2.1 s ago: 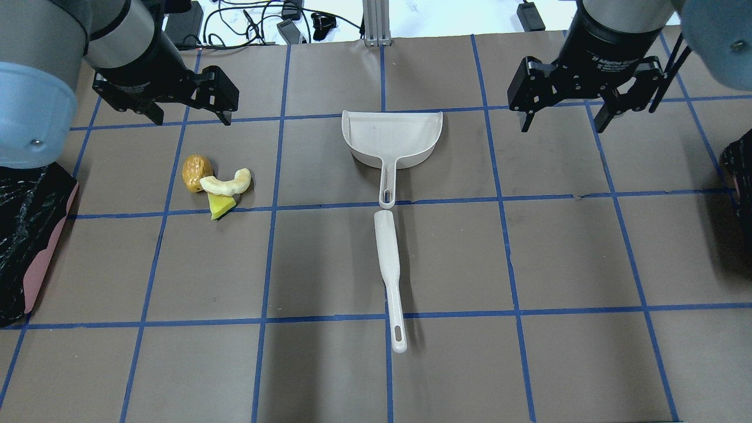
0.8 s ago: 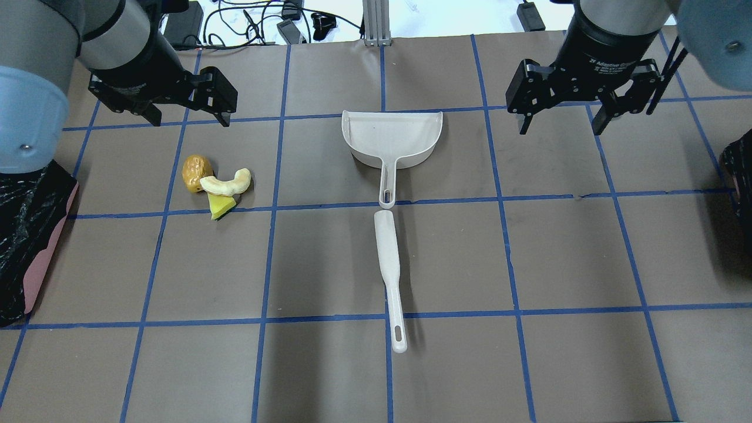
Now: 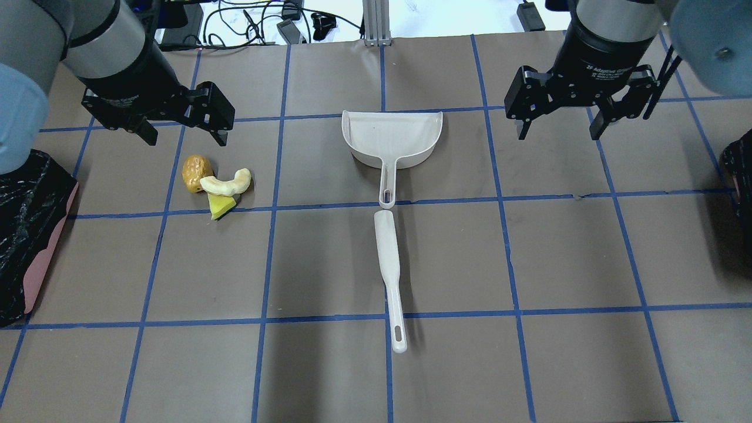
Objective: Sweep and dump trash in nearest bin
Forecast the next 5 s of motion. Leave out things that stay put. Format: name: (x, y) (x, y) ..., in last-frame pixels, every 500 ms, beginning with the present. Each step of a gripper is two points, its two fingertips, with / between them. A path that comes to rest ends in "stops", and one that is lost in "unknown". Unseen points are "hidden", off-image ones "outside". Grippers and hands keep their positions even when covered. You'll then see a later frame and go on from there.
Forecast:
robot's left gripper: (159, 141)/(223, 141) (155, 139)/(219, 139) (156, 146)/(220, 146) (155, 148)/(219, 148) (153, 148)/(217, 148) (152, 148)/(216, 147) (151, 148)/(216, 147) (154, 139)/(217, 138) (218, 111)/(269, 108) (304, 122)/(348, 121) (364, 155)/(405, 156)
robot's right gripper: (522, 135)/(590, 135) (518, 147)/(584, 147) (468, 176)/(530, 171) (411, 211)/(467, 203) (388, 251)/(440, 242) (382, 288)/(430, 280) (375, 301)/(422, 296) (371, 308)/(416, 303) (370, 314)/(407, 312) (372, 321)/(413, 318) (374, 322)/(412, 319)

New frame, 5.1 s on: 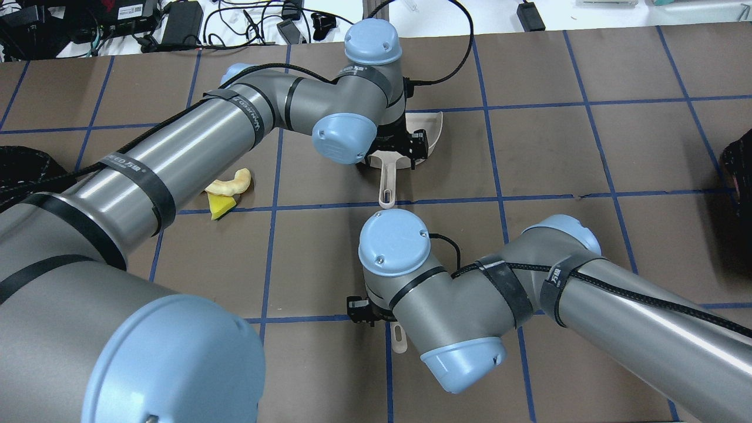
white dustpan: (391, 145) (398, 145) (400, 144) (394, 141) (393, 143) (393, 145) (393, 145) (392, 144) (391, 142) (391, 139) (370, 131)
white hand brush: (390, 277) (390, 277) (390, 277) (390, 277) (388, 278) (389, 275) (408, 267) (432, 260) (452, 260) (476, 252) (495, 243)
robot's left gripper: (369, 162)/(410, 164) (377, 178)/(414, 180) (385, 181)/(399, 182) (373, 170)/(387, 172) (376, 180)/(380, 180) (369, 185)/(386, 187) (362, 181)/(394, 186) (363, 181)/(392, 185) (370, 181)/(384, 182) (368, 178)/(383, 179) (352, 163)/(365, 166)
robot's right gripper: (374, 321)/(411, 318) (377, 320)/(408, 318) (378, 321)/(407, 319) (380, 322)/(406, 320) (384, 321)/(398, 321) (385, 319)/(399, 318) (401, 311)/(415, 310) (431, 304)/(446, 304) (448, 308)/(463, 308) (470, 301)/(486, 301) (495, 291)/(511, 291)

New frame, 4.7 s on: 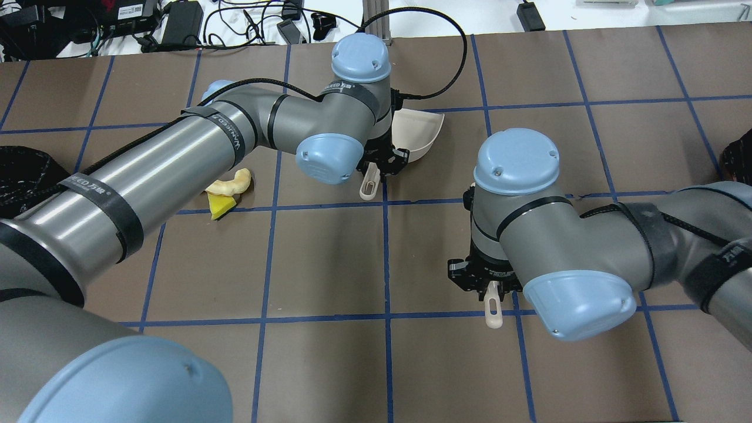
white dustpan: (390, 137) (358, 127) (295, 128) (215, 137) (141, 150) (127, 166) (129, 180) stops
white hand brush: (486, 248) (500, 240) (511, 219) (500, 182) (437, 145) (375, 138) (323, 146) (295, 161) (276, 182) (258, 203) (240, 220)
robot's left gripper: (368, 176)/(382, 178) (329, 155)/(343, 159) (242, 153)/(253, 161) (148, 150)/(154, 160) (67, 152)/(66, 164) (51, 157)/(48, 169) (61, 166)/(57, 178) (65, 169)/(60, 181) stops
robot's right gripper: (481, 296)/(497, 297) (500, 288)/(516, 288) (512, 269)/(528, 270) (503, 229)/(520, 230) (438, 193)/(454, 192) (370, 182)/(385, 182) (319, 192)/(332, 193) (271, 201)/(282, 205) (247, 210)/(257, 216) (222, 235)/(232, 241) (214, 248)/(224, 254)

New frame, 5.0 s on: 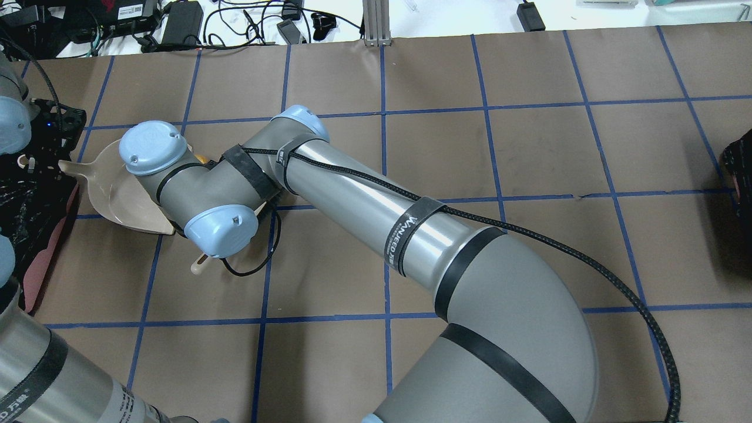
white hand brush: (241, 221) (228, 212) (207, 207) (180, 208) (150, 214) (130, 220) (155, 194) (218, 162) (290, 172) (350, 212) (364, 240)
orange-brown bread roll: (197, 173) hidden (189, 162) (179, 154) (170, 149) (167, 149) hidden (172, 145) stops
pale curved pastry: hidden hidden hidden hidden (143, 170) (135, 169) hidden (140, 166) (135, 165) stops
robot's right gripper: (215, 248)/(225, 254) (202, 241)/(213, 245) (185, 239)/(197, 243) (166, 242)/(178, 245) (135, 252)/(148, 254) (111, 261)/(125, 263) (124, 242)/(139, 246) (196, 196)/(210, 199) (285, 202)/(300, 204) (344, 261)/(359, 262) (364, 297)/(378, 298)

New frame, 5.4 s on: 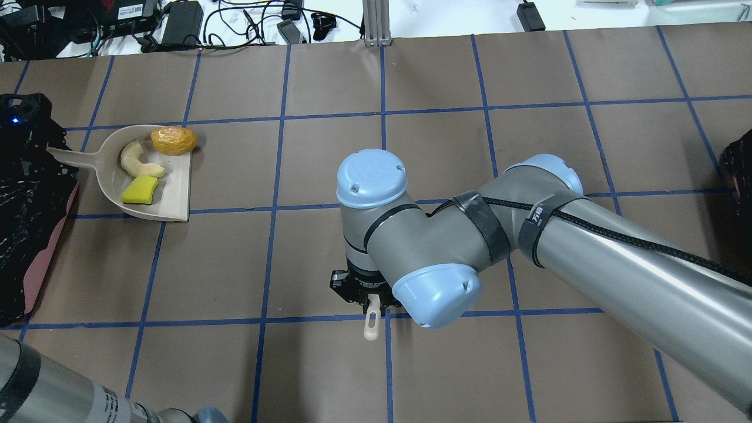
white dustpan: (139, 170) (142, 174) (142, 175) (142, 176) (143, 177) (142, 177) (140, 175) (138, 171) (117, 168) (92, 166) (28, 175)
white hand brush: (375, 261) (376, 264) (376, 263) (376, 263) (376, 264) (377, 267) (378, 270) (380, 271) (381, 275) stops
orange-brown bread roll: (173, 140) (174, 142) (173, 143) (173, 143) (173, 144) (172, 144) (171, 142) (168, 138) (148, 133) (123, 129) (55, 137)
pale curved pastry: (137, 162) (141, 166) (140, 167) (141, 168) (142, 169) (142, 168) (140, 166) (138, 162) (119, 159) (94, 157) (29, 166)
yellow sponge piece: (140, 190) (143, 193) (143, 195) (143, 195) (143, 197) (143, 197) (141, 195) (138, 190) (120, 188) (96, 186) (29, 197)
robot's left gripper: (77, 162)/(76, 174) (80, 170)/(79, 182) (79, 176)/(78, 183) (80, 178)/(79, 183) (81, 171)/(78, 191) (81, 173)/(79, 189) (78, 171)/(76, 185) (74, 165)/(73, 178) (76, 161)/(75, 174) (27, 165)/(27, 179) outside
robot's right gripper: (368, 309)/(382, 311) (369, 311)/(383, 312) (371, 310)/(385, 310) (370, 310)/(385, 310) (371, 312)/(385, 312) (372, 313)/(386, 313) (373, 316)/(387, 316) (379, 315)/(392, 315) (383, 320)/(397, 320) stops

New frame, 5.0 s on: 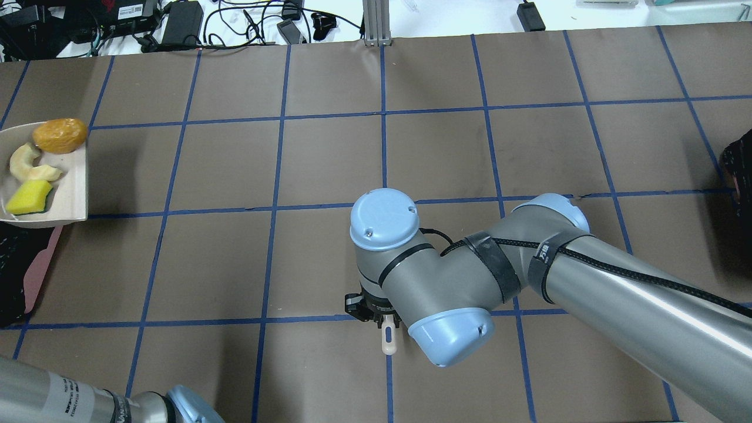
white dustpan: (31, 173) (0, 197) hidden hidden hidden (5, 110) (75, 84) (169, 87) (265, 95) (349, 108) (381, 127)
orange-brown bread roll: (60, 135) (4, 162) (18, 192) (33, 187) (33, 187) (33, 187) (33, 187) (33, 187) hidden hidden hidden
pale curved pastry: (29, 166) hidden hidden (2, 219) (3, 218) (5, 216) (5, 216) (5, 216) hidden hidden (5, 216)
robot's left gripper: outside outside outside outside outside outside outside/(0, 105) (112, 101)/(126, 107) (234, 109)/(249, 112) (323, 127)/(338, 130) (356, 149)/(372, 151)
robot's right gripper: (381, 323)/(395, 322) (382, 324)/(396, 323) (380, 324)/(398, 324) (378, 320)/(399, 320) (370, 303)/(396, 303) (362, 260)/(401, 262) (407, 186)/(457, 185) (515, 115)/(579, 105) (523, 108)/(590, 100) (514, 106)/(581, 100) (515, 133)/(582, 126)

